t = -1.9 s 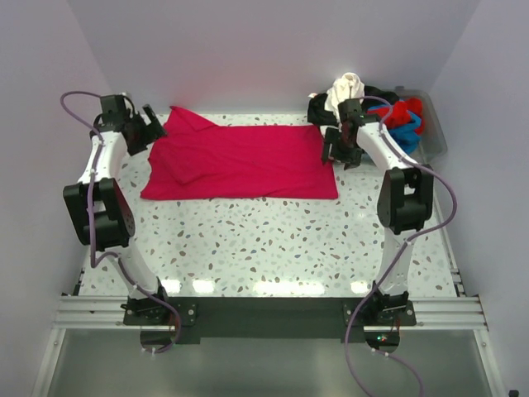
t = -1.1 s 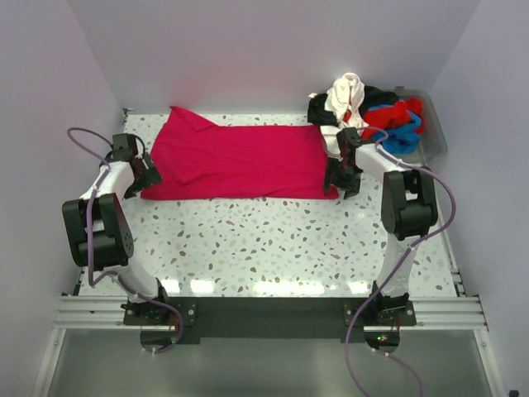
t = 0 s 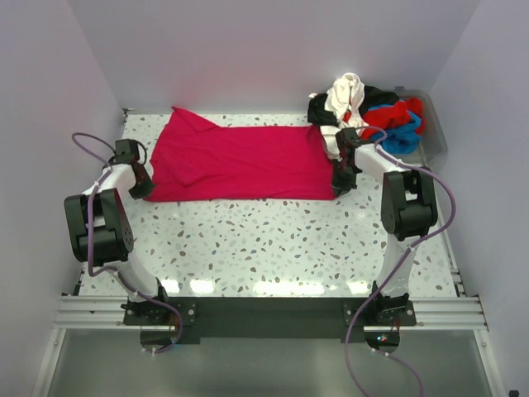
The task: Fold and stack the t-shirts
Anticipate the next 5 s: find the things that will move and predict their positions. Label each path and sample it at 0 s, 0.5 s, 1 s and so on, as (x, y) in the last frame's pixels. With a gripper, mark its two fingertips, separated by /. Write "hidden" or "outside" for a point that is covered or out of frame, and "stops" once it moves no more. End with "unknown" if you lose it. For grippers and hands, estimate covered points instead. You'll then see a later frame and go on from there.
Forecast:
crimson t-shirt: (237, 161) (237, 162) (237, 162) (237, 162) (238, 164) (236, 171) (234, 182) (232, 186) stops
robot's left gripper: (147, 195)/(147, 195) (148, 202)/(157, 198) (140, 202)/(155, 195) (143, 199)/(152, 193) (148, 197)/(148, 197) (140, 198)/(140, 198) (129, 207)/(129, 207) (133, 199)/(151, 191) (169, 203)/(185, 197) (173, 212)/(186, 207) (180, 209)/(180, 209)
robot's right gripper: (336, 196)/(337, 196) (338, 194)/(339, 194) (338, 195)/(338, 195) (337, 195)/(338, 195) (337, 197)/(338, 197) (341, 201)/(341, 201) (335, 219)/(335, 219) (326, 219)/(346, 218) (318, 209)/(340, 210) stops

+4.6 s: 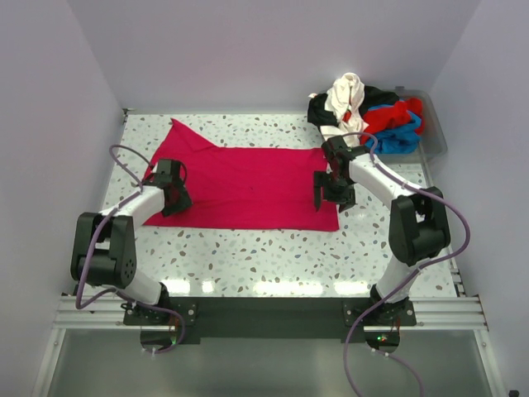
crimson t-shirt: (232, 186) (232, 186) (232, 185) (232, 185) (232, 185) (232, 185) (232, 185) (229, 197) (226, 211) stops
robot's left gripper: (174, 212)/(186, 207) (180, 208)/(180, 208) (184, 186)/(184, 186) (196, 177)/(196, 177) (195, 172)/(212, 173) (177, 171)/(198, 166) (170, 185)/(191, 177) (163, 190)/(185, 182) (155, 209)/(179, 199) (149, 173)/(173, 161) (149, 151)/(170, 139)
robot's right gripper: (318, 210)/(339, 211) (317, 210)/(339, 211) (317, 210)/(338, 211) (317, 210)/(338, 211) (317, 211)/(338, 212) (312, 197)/(334, 198) (301, 190)/(321, 191) (301, 200)/(320, 200) (299, 223)/(319, 223) (298, 198)/(319, 198) (309, 174)/(325, 176)

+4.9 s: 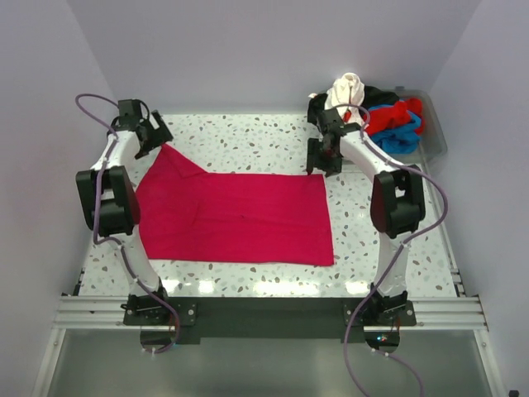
crimson t-shirt: (226, 215) (226, 215) (226, 215) (226, 215) (226, 215) (226, 215) (226, 216) (226, 218) (228, 223) (229, 227) (229, 230)
robot's left gripper: (149, 152)/(170, 139) (150, 147)/(171, 134) (152, 146)/(172, 133) (157, 150)/(176, 138) (167, 147)/(174, 142) (170, 150)/(170, 150) (165, 150)/(165, 150) (151, 157)/(151, 157) (149, 173)/(149, 173) (145, 183)/(145, 183) (145, 197)/(145, 197)
robot's right gripper: (309, 174)/(325, 175) (310, 175)/(326, 176) (314, 177)/(325, 178) (318, 177)/(318, 177) (317, 177)/(318, 177) (317, 178)/(317, 178) (319, 182)/(320, 182) (324, 181)/(324, 181) (328, 190)/(328, 190) (327, 202)/(327, 202) (328, 207)/(328, 207)

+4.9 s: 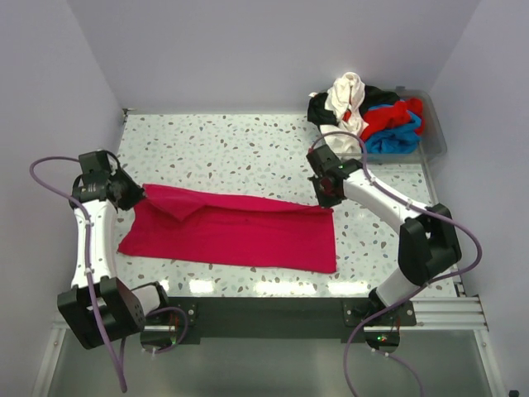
crimson t-shirt: (229, 230) (229, 232) (230, 234) (231, 234) (232, 235) (231, 213) (231, 208) stops
robot's left gripper: (145, 196)/(145, 196) (143, 205)/(143, 205) (132, 215)/(146, 205) (143, 200)/(159, 185) (158, 211)/(172, 196) (156, 188)/(169, 174) (155, 178)/(169, 164) (156, 183)/(170, 170) (157, 188)/(171, 175) (154, 189)/(170, 176) (164, 181)/(185, 173)
robot's right gripper: (328, 205)/(328, 205) (329, 213)/(329, 213) (330, 229)/(342, 224) (317, 220)/(330, 217) (311, 217)/(323, 217) (307, 198)/(319, 198) (313, 192)/(327, 194) (323, 199)/(336, 201) (329, 201)/(330, 201) (334, 200)/(338, 200) (332, 194)/(346, 196)

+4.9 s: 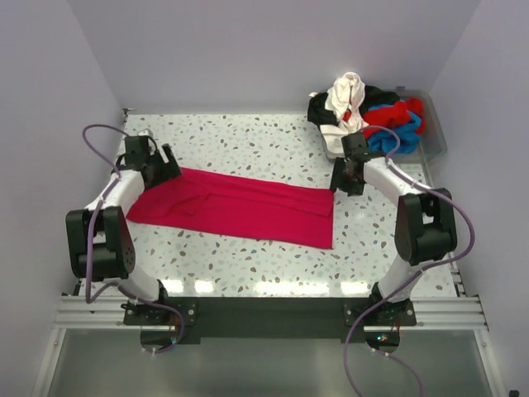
crimson t-shirt: (232, 207) (232, 207) (232, 207) (232, 207) (232, 207) (232, 207) (232, 208) (232, 206) (234, 201) (238, 198) (241, 203)
robot's left gripper: (160, 182)/(180, 173) (182, 203)/(198, 199) (187, 211)/(198, 210) (188, 212)/(192, 212) (188, 208)/(189, 208) (192, 214)/(193, 214) (174, 208)/(196, 203) (165, 203)/(185, 195) (167, 183)/(187, 175) (168, 177)/(189, 170) (154, 166)/(176, 159)
robot's right gripper: (333, 192)/(347, 194) (320, 208)/(334, 210) (317, 210)/(331, 212) (317, 213)/(331, 215) (317, 214)/(331, 215) (317, 215)/(331, 217) (315, 214)/(329, 216) (309, 194)/(322, 196) (312, 201)/(325, 202) (316, 208)/(329, 210) (318, 215)/(332, 217)

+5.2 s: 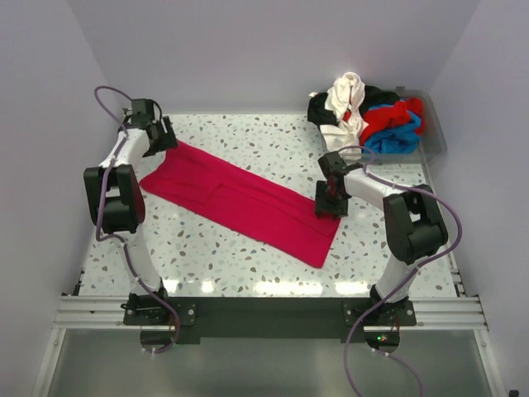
crimson t-shirt: (243, 203) (245, 206) (244, 199) (239, 197) (236, 196) (236, 192) (234, 188) stops
robot's left gripper: (155, 153)/(174, 147) (176, 183)/(194, 177) (177, 166)/(195, 160) (177, 151)/(197, 144) (178, 164)/(198, 156) (181, 162)/(201, 153) (180, 149)/(199, 141) (172, 152)/(194, 145) (182, 173)/(209, 168) (197, 224)/(223, 221) (201, 232)/(228, 228)
robot's right gripper: (319, 216)/(333, 218) (320, 219)/(334, 220) (312, 227)/(326, 227) (303, 239)/(322, 237) (289, 219)/(307, 215) (285, 229)/(302, 226) (276, 233)/(292, 230) (278, 231)/(296, 227) (293, 227)/(311, 223) (293, 234)/(306, 232) (294, 237)/(300, 236)

